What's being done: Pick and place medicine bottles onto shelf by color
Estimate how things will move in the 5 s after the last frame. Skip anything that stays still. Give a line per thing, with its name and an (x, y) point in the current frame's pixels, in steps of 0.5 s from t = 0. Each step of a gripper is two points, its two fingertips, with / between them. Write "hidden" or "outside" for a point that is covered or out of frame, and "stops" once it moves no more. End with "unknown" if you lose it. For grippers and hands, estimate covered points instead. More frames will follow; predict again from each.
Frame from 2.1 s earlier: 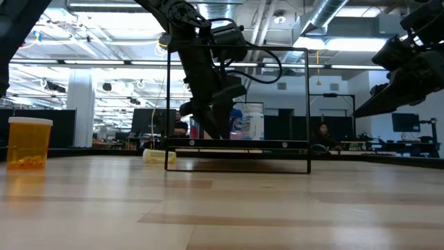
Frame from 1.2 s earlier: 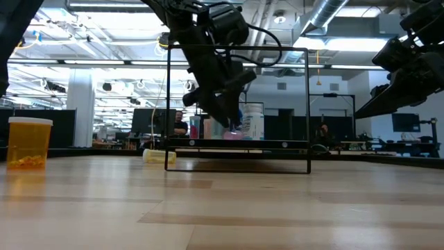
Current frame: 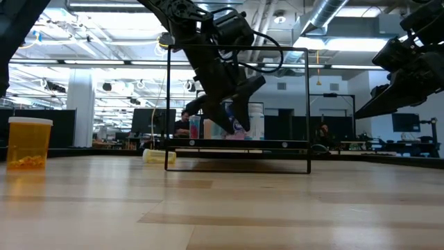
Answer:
pink pill bottle: (233, 136) (234, 136) (235, 136) (236, 134) (234, 122) (183, 125) (132, 127) (115, 147) (113, 155) (112, 156) (109, 156)
robot's left gripper: (233, 133)/(246, 131) (232, 134)/(246, 132) (232, 141)/(246, 139) (233, 141)/(241, 140) (227, 126)/(235, 125) (188, 93)/(196, 94) (113, 115)/(120, 117) (100, 156)/(107, 155) (95, 161)/(107, 158) (114, 131)/(128, 127) (118, 138)/(131, 133)

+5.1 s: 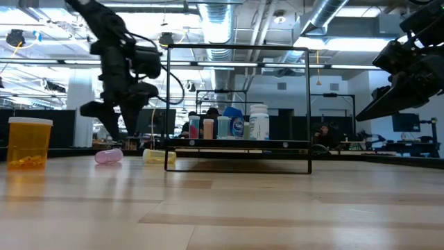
pink pill bottle: (109, 156) (109, 156) (109, 156) (108, 156) (105, 156) (104, 156) (104, 156) (105, 156) (103, 156) (103, 156) (118, 141)
robot's left gripper: (118, 140)/(131, 136) (112, 149)/(125, 146) (111, 152)/(124, 150) (109, 155)/(122, 154) (107, 158)/(118, 158) (102, 157)/(116, 157) (98, 156)/(112, 159) (102, 144)/(117, 148) (100, 151)/(118, 150) (101, 157)/(119, 157) (105, 161)/(117, 162)

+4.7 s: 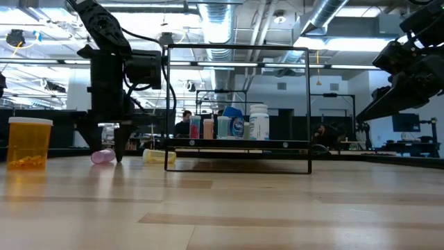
pink pill bottle: (103, 156) (128, 130) (152, 105) (172, 99) (189, 107) (205, 115) (208, 119) (208, 122) (207, 125) stops
robot's left gripper: (100, 162)/(117, 162) (114, 156)/(122, 156) (157, 97)/(163, 96) (177, 82)/(182, 80) (191, 88)/(194, 86) (212, 102)/(215, 101) (212, 110)/(215, 110) (212, 113)/(215, 113) (213, 109)/(216, 109) (218, 115)/(221, 115) (218, 115)/(222, 114)

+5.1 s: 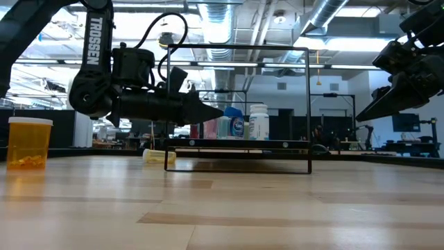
robot's left gripper: (219, 115)/(222, 114) (219, 117)/(223, 117) (219, 118)/(223, 119) (218, 122)/(222, 122) (216, 119)/(219, 119) (216, 115)/(220, 114) (216, 116)/(219, 115) (220, 116)/(224, 115) (220, 121)/(224, 120) (220, 124)/(223, 123) (219, 120)/(224, 118)

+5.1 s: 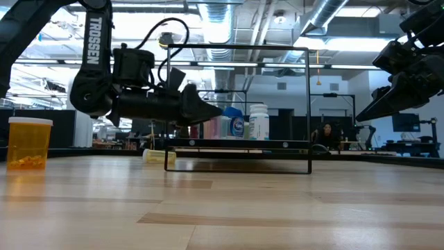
yellow pill bottle with white cap: (159, 157) (159, 157) (159, 157) (159, 157) (159, 157) (158, 157) (148, 155) (121, 147) (116, 148) (114, 157) (117, 157)
robot's left gripper: (218, 117)/(223, 114) (214, 90)/(219, 87) (163, 100)/(166, 95) (151, 119)/(152, 116) (152, 149)/(148, 149) (151, 159)/(147, 160) (137, 161)/(134, 161) (111, 150)/(105, 151) (101, 152)/(104, 152) (98, 160)/(116, 160) (108, 157)/(117, 157)

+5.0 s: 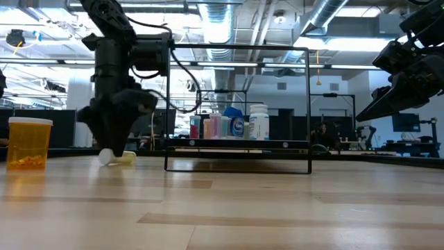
robot's left gripper: (108, 157)/(117, 157) (127, 136)/(111, 134) (134, 137)/(108, 138) (113, 153)/(86, 152) (114, 154)/(89, 153) (120, 153)/(96, 154) (129, 154)/(107, 156) (123, 160)/(98, 160) (126, 163)/(103, 163) (125, 163)/(111, 164) (124, 162)/(116, 164)

